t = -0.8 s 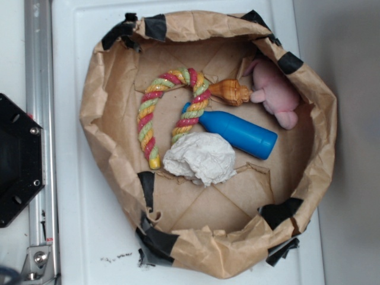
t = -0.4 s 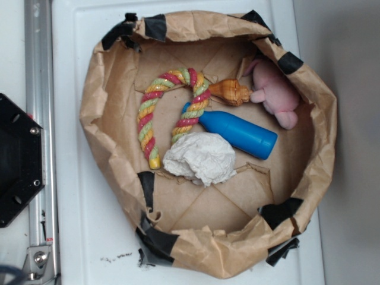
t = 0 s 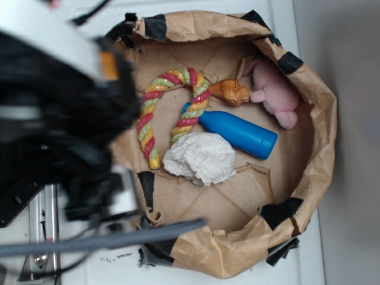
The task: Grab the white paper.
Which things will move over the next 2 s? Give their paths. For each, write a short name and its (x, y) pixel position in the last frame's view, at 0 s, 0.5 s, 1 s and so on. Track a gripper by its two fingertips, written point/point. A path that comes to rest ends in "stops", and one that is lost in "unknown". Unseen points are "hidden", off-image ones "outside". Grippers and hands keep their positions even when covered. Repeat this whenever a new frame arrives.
blue plastic bottle: (235, 132) (235, 132) (238, 129) (240, 126) (239, 125)
robot's right gripper: (102, 99)/(114, 184) (191, 107)/(206, 168) (189, 140)/(191, 192) (210, 151)/(210, 182) (203, 141)/(206, 167)

